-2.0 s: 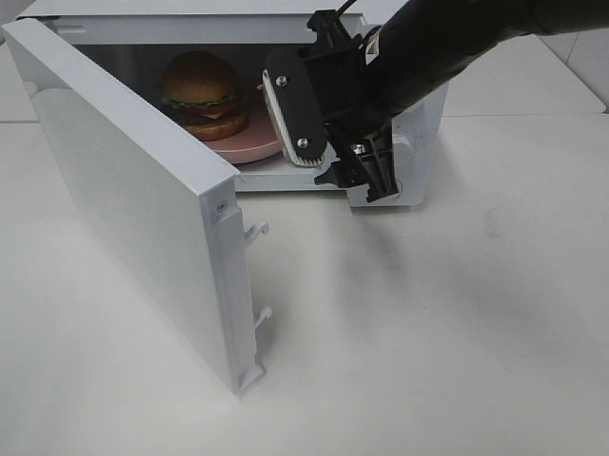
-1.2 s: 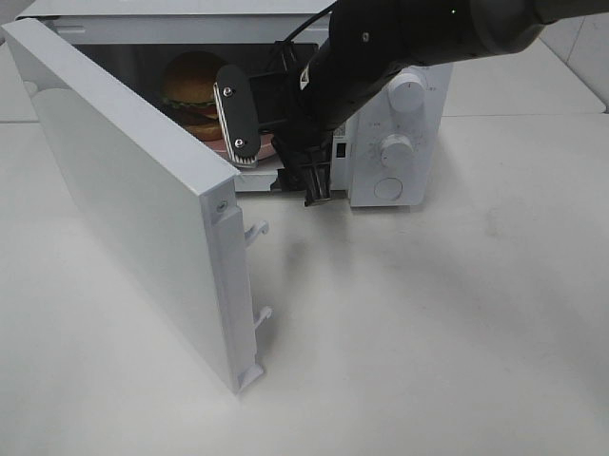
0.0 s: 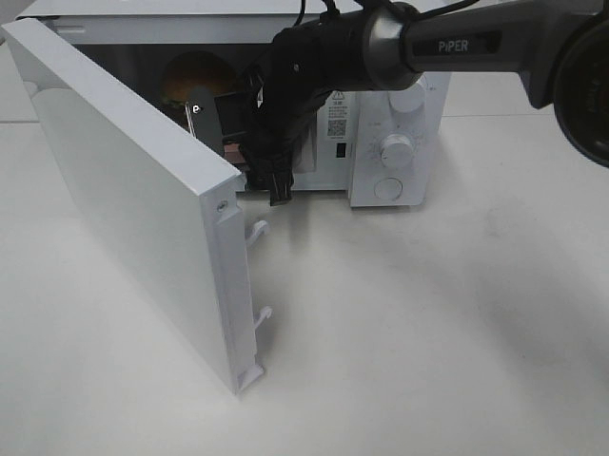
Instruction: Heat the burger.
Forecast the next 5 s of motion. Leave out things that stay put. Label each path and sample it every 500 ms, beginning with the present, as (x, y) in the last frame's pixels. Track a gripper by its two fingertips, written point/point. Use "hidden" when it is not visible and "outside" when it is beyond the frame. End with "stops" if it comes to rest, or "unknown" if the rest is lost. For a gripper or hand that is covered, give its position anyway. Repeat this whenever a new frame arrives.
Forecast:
burger: (204, 96) (204, 96) (200, 98) (184, 110) (178, 116) (185, 113) (206, 130) (229, 152) (271, 171) (313, 189) (392, 177)
pink plate: (225, 123) (225, 123) (222, 125) (210, 132) (206, 136) (215, 134) (239, 152) (266, 175) (315, 200) (364, 226) (437, 223)
right gripper: (240, 139)/(244, 171) (237, 148)/(239, 159) (236, 150)/(238, 161) (234, 160)/(237, 169) (236, 165)/(239, 175) (251, 164)/(254, 175) (279, 185)/(284, 198) (310, 212)/(319, 226) (361, 249)/(370, 266) (412, 287)/(422, 307) (473, 285)/(480, 306)

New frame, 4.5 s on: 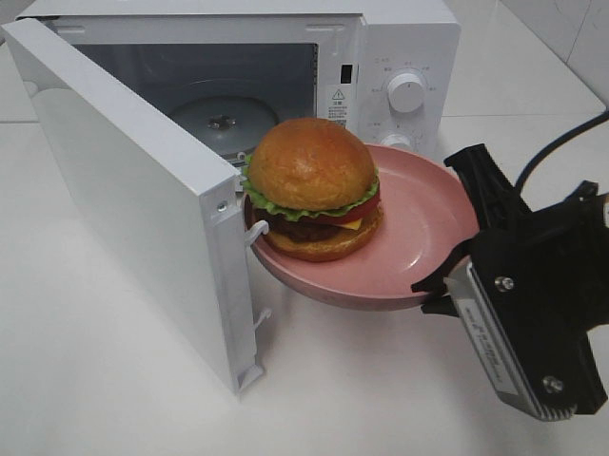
burger: (313, 189) (392, 177) (472, 165) hidden hidden hidden hidden hidden hidden hidden hidden
pink plate: (364, 226) (437, 223) (511, 221) hidden hidden hidden hidden hidden hidden hidden (605, 321)
right gripper: (412, 287)/(422, 307) (473, 285)/(480, 306) (535, 282)/(539, 304) outside outside outside outside outside outside (598, 333)/(573, 365) (599, 317)/(575, 349)

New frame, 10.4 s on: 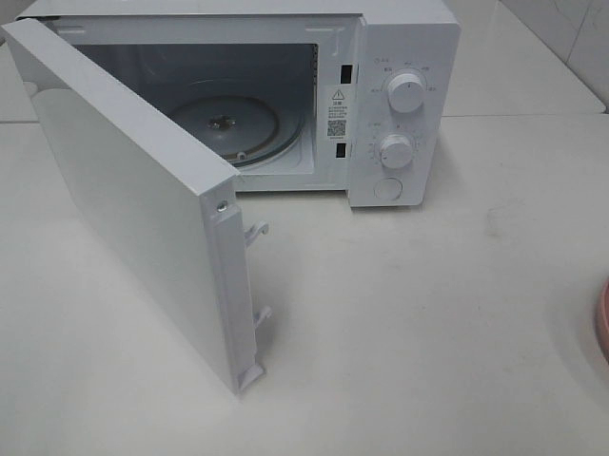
white microwave door: (139, 198) (139, 198) (139, 198) (139, 198) (139, 198) (139, 198) (144, 193) (170, 172) (186, 151) (195, 132) (197, 120)
left gripper: outside outside outside outside outside outside (72, 180)/(75, 191) (146, 165)/(149, 176) (197, 144)/(200, 156) (241, 125)/(244, 137) (269, 116)/(272, 126)

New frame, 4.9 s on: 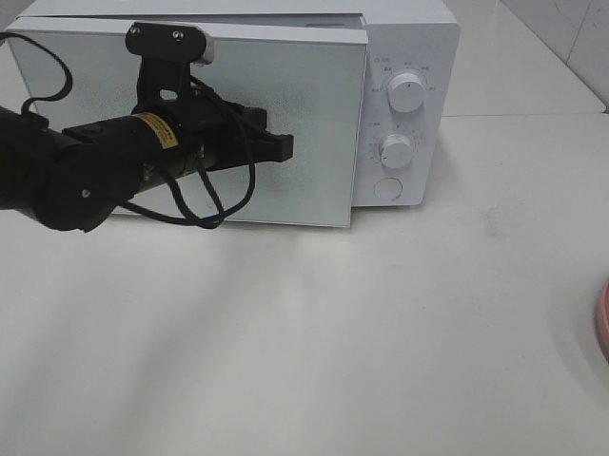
left gripper: (263, 114)/(265, 124) (296, 123)/(300, 132) (300, 130)/(304, 138) (304, 144)/(309, 151) (298, 188)/(306, 190) (267, 243)/(276, 240) (178, 246)/(187, 241) (74, 221)/(84, 216) outside outside outside

